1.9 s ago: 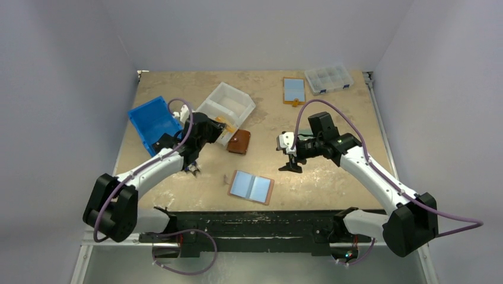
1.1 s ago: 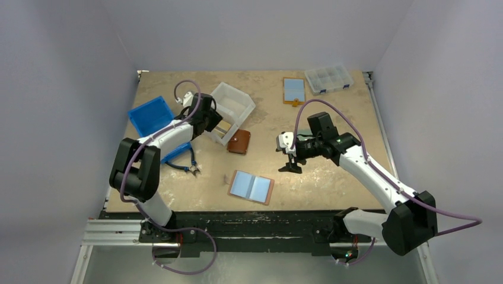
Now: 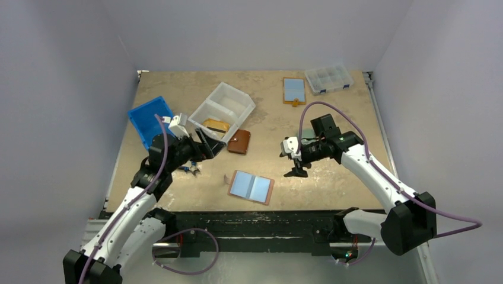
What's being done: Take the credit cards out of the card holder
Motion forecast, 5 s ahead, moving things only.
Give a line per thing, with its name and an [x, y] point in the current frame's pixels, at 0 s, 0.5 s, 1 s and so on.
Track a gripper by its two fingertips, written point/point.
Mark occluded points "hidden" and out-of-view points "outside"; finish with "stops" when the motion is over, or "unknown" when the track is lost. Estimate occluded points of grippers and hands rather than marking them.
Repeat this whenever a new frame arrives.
left gripper: [198, 129]/[224, 145] [206, 146]/[233, 165] [231, 162]/[250, 184] [246, 171]/[255, 191] [259, 179]/[261, 197] [273, 182]/[270, 201] [271, 185]/[270, 198] [260, 181]/[263, 194] [245, 175]/[254, 189] [248, 173]/[258, 190] [246, 168]/[261, 186]

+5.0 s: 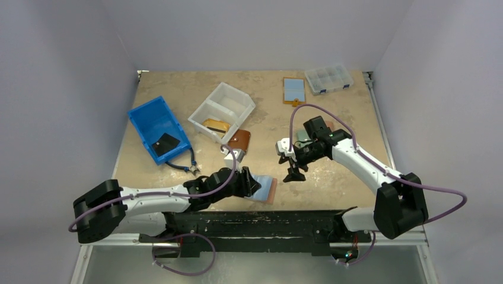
left gripper: [246, 167]/[261, 186] [244, 168]/[257, 187] [242, 170]/[253, 188] [242, 174]/[250, 190] [241, 175]/[248, 190] [238, 169]/[251, 186] [231, 173]/[240, 190] [232, 175]/[241, 193] stops
right gripper: [284, 181]/[279, 162] [280, 180]/[278, 169] [274, 180]/[272, 173] [267, 181]/[264, 175] [261, 182]/[258, 176] [259, 181]/[257, 174] [269, 185]/[264, 177] [267, 187]/[263, 177] [274, 176]/[272, 163] [279, 174]/[277, 158] [280, 176]/[278, 161]

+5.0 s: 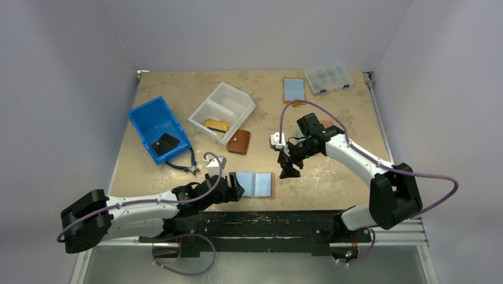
brown card holder with blue sleeves: [254, 185] [254, 185] [260, 183] [268, 181] [269, 177] [273, 146] [288, 109] stops
left gripper: [233, 173]/[244, 191] [232, 173]/[243, 192] [233, 172]/[245, 189] [240, 177]/[248, 187] [239, 177]/[247, 187] [228, 170]/[242, 189] [225, 171]/[239, 190] [232, 163]/[244, 182] [201, 107]/[219, 125] [190, 93]/[213, 110] [191, 95]/[214, 112]
right gripper: [280, 177]/[278, 161] [276, 175]/[277, 158] [272, 169]/[277, 147] [272, 169]/[276, 156] [274, 167]/[275, 163] [278, 138]/[278, 132] [290, 102]/[286, 88] [315, 107]/[307, 93] [336, 118]/[325, 98] [343, 121]/[333, 97] [344, 121]/[334, 97]

